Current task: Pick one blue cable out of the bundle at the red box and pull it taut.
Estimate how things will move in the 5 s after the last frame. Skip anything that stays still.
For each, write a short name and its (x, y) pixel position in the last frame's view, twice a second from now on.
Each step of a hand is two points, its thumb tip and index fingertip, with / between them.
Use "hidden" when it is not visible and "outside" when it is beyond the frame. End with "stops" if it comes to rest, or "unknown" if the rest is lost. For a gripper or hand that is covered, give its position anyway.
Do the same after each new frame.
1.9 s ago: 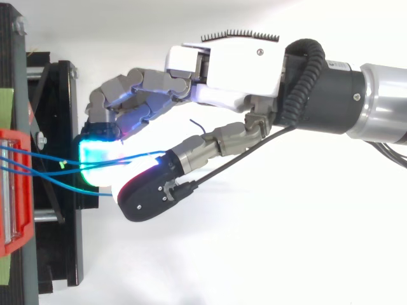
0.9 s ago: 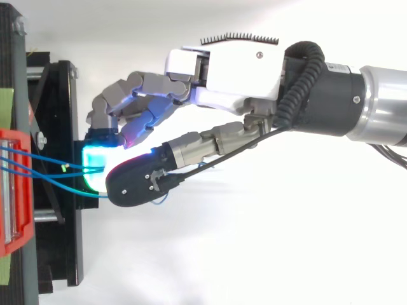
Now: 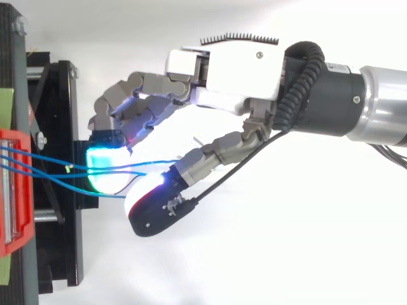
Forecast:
blue cable: (107, 173) (107, 174) (107, 176) (106, 180) (105, 192) (104, 193) (103, 195) stops
blue cable: (108, 196) (108, 197) (108, 199) (108, 201) (107, 205) (106, 203) (105, 201) stops
robot hand: (132, 224)/(108, 192) (125, 216)/(108, 192) (118, 208)/(107, 193) (114, 205)/(107, 193) (124, 218)/(107, 193) (119, 212)/(107, 192) (113, 207)/(106, 192) (110, 203)/(106, 191) (112, 205)/(106, 192) (105, 193)/(104, 190) (104, 191)/(104, 190)

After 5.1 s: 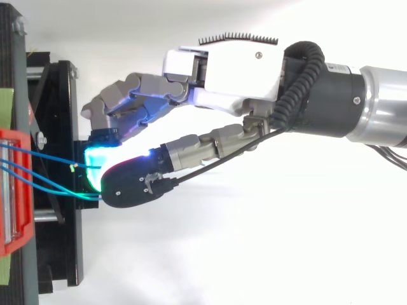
blue cable with green tag: (105, 168) (105, 169) (107, 170) (112, 172) (116, 169) (117, 165) (114, 166) stops
robot hand: (104, 191)/(104, 190) (105, 194)/(104, 191) (109, 195)/(109, 192) (122, 198)/(123, 194) (139, 198)/(140, 192) (150, 196)/(152, 191) (152, 201)/(153, 194) stops

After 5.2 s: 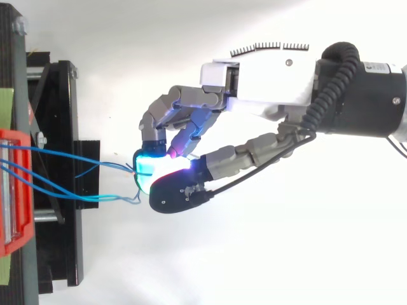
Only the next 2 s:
blue cable with green tag: (113, 166) (113, 166) (113, 166) (118, 167) (128, 167)
robot hand: (151, 200)/(152, 193) (152, 200)/(153, 192) (152, 200)/(153, 192) (159, 198)/(160, 190) (174, 194)/(174, 186)

